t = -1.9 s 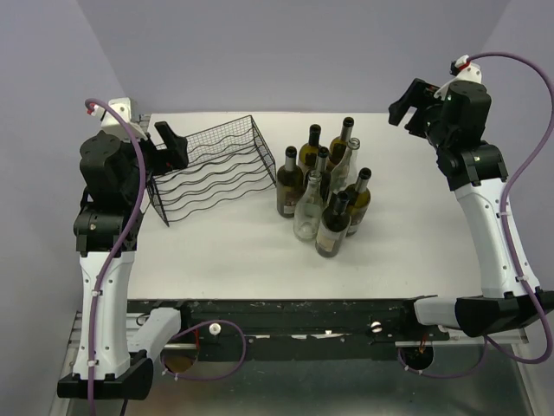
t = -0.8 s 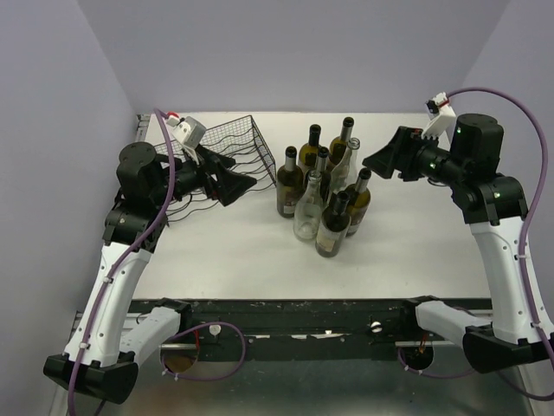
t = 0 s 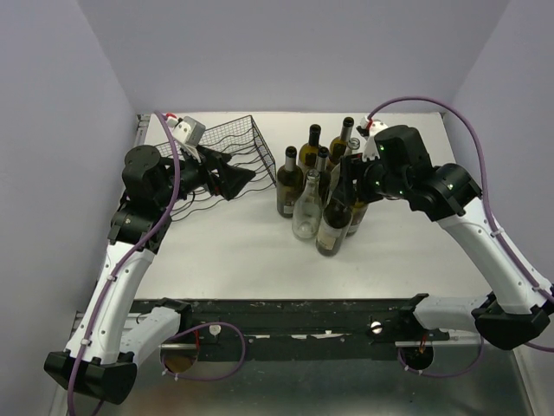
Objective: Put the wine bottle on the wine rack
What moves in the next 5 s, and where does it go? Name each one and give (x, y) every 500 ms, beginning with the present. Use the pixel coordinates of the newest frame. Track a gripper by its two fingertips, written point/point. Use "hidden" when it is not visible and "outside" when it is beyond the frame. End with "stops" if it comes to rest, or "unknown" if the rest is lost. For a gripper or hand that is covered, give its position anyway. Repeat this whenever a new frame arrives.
dark wine bottle with cream label: (334, 226) (336, 226) (334, 227) (319, 229) (283, 224) (269, 221) (262, 208) (258, 198) (251, 185) (251, 178) (248, 170)
robot's left gripper: (232, 155)/(254, 171) (227, 153)/(251, 167) (227, 154)/(251, 168) (241, 179)/(261, 199) (270, 209)/(283, 235) (269, 216)/(280, 244) (262, 206)/(274, 232) (248, 185)/(258, 213) (251, 161)/(254, 188) (255, 157)/(255, 184) (252, 156)/(253, 182)
robot's right gripper: (333, 194)/(356, 188) (333, 202)/(353, 195) (334, 202)/(344, 198) (327, 202)/(337, 197) (301, 192)/(309, 188) (288, 185)/(295, 181) (285, 184)/(296, 174) (292, 181)/(310, 162) (287, 204)/(305, 187) (283, 214)/(295, 202) (285, 211)/(291, 206)

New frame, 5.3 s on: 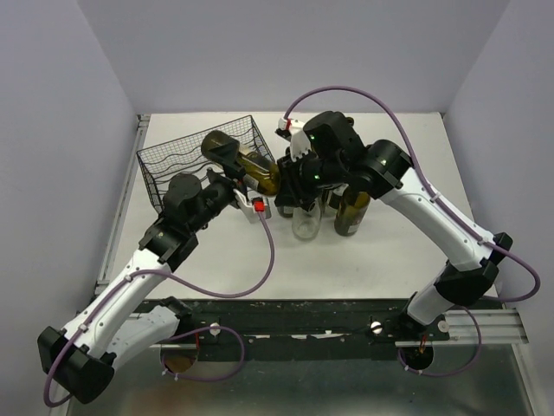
dark wine bottle with cream label: (246, 165) (247, 150) (240, 190) (215, 235) (205, 225) (194, 217) (183, 210) (176, 201) (175, 194) (173, 189) (171, 190)
robot's left gripper: (239, 143)/(246, 171) (221, 158)/(235, 186) (182, 158)/(218, 188) (157, 162)/(199, 187) (152, 174)/(193, 191) (162, 180)/(200, 197) (147, 179)/(188, 192) (144, 180)/(185, 194) (140, 185)/(181, 198) stops
robot's right gripper: (277, 201)/(284, 196) (269, 184)/(277, 179) (266, 223)/(273, 218) (241, 265)/(248, 259) (221, 257)/(229, 253) (210, 254)/(218, 250) (196, 247)/(204, 244) (183, 239)/(191, 236) (179, 230)/(188, 230) (172, 225)/(179, 225) (171, 223)/(179, 223)

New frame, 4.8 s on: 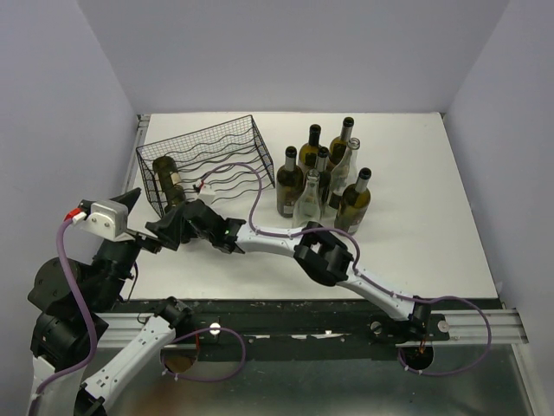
clear glass bottle: (307, 210) (307, 210) (307, 210) (307, 210) (307, 210) (307, 210) (307, 210) (307, 210) (299, 216) (286, 227) (271, 231)
robot's left gripper: (141, 188)/(182, 201) (139, 190)/(180, 202) (133, 191)/(175, 203) (124, 193)/(166, 203) (103, 171)/(149, 181) (147, 139)/(192, 154) (161, 140)/(203, 155) (161, 149)/(203, 165) (205, 175)/(236, 196) (253, 198)/(273, 222) (264, 211)/(280, 235)
robot's right gripper: (172, 224)/(179, 224) (166, 219)/(183, 220) (167, 218)/(191, 217) (174, 203)/(201, 199) (214, 141)/(249, 136) (294, 151)/(332, 145) (302, 181)/(330, 175) (305, 177)/(321, 174) (303, 180)/(315, 177) (287, 187)/(297, 183) (273, 192)/(282, 187)

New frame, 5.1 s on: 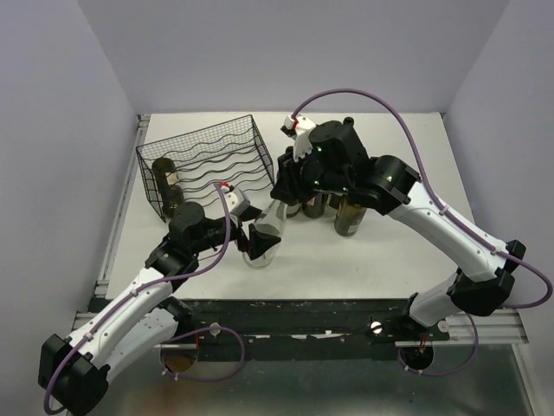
clear glass bottle: (268, 231) (270, 231) (270, 231) (259, 218) (245, 207) (242, 201) (243, 198) (244, 201) (246, 201) (253, 198) (255, 205)
robot's left gripper: (266, 212)/(281, 237) (271, 215)/(283, 240) (276, 217)/(286, 243) (266, 202)/(279, 229) (246, 192)/(257, 219) (250, 187)/(253, 213) (252, 181)/(253, 208) (252, 187)/(252, 214) (250, 186)/(251, 215) (241, 188)/(244, 215) (205, 175)/(234, 199)
robot's right gripper: (272, 193)/(281, 187) (272, 198)/(280, 191) (273, 200)/(280, 193) (272, 198)/(283, 187) (271, 192)/(294, 176) (269, 214)/(288, 202) (269, 228)/(285, 218) (273, 237)/(283, 231) (273, 236)/(282, 230) (279, 232)/(289, 226) (279, 239)/(289, 234)

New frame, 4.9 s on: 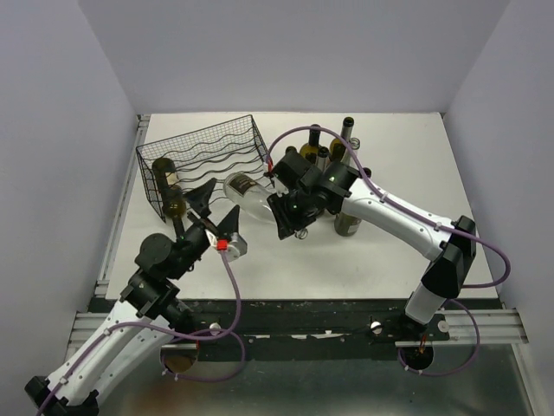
clear glass bottle: (258, 201) (244, 219) (230, 222) (226, 217) (222, 212) (214, 205) (205, 197) (201, 188) (198, 183) stops
robot's left gripper: (219, 180)/(239, 205) (163, 159)/(205, 174) (165, 165)/(205, 172) (156, 173)/(193, 170) (155, 187)/(189, 178) (146, 197)/(177, 183) (137, 198)/(164, 181) (133, 193)/(160, 176) (129, 186)/(159, 169) (123, 180)/(154, 163) (119, 177)/(151, 160)
robot's right gripper: (280, 236)/(290, 231) (268, 254)/(277, 247) (250, 255)/(259, 248) (243, 251)/(252, 245) (241, 246)/(250, 241) (232, 245)/(241, 240) (217, 239)/(227, 236) (207, 230)/(216, 227) (206, 222)/(216, 219) (201, 218)/(213, 215) (192, 207)/(215, 201)

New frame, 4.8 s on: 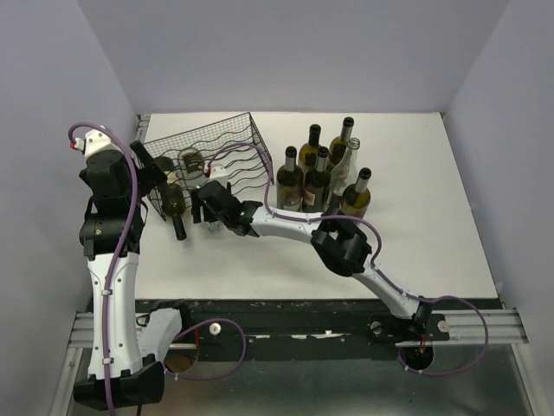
olive wine bottle with silver neck: (289, 185) (289, 185) (289, 185) (289, 185) (289, 185) (285, 188) (276, 190) (261, 199) (252, 208) (249, 206) (245, 204)
robot's left gripper: (122, 180)/(153, 163) (118, 163)/(152, 148) (147, 160)/(182, 158) (167, 168)/(199, 169) (172, 168)/(203, 172) (188, 174)/(216, 181) (229, 194)/(251, 210) (238, 196)/(257, 217) (248, 202)/(262, 229) (250, 200)/(261, 226) (238, 189)/(247, 218)
robot's right gripper: (192, 212)/(214, 206) (190, 189)/(215, 181) (238, 123)/(273, 115) (268, 134)/(300, 129) (278, 154)/(298, 151) (283, 158)/(293, 156) (274, 157)/(284, 154) (262, 165)/(270, 161) (257, 171)/(264, 166) (260, 173)/(266, 167) (264, 174)/(283, 154)

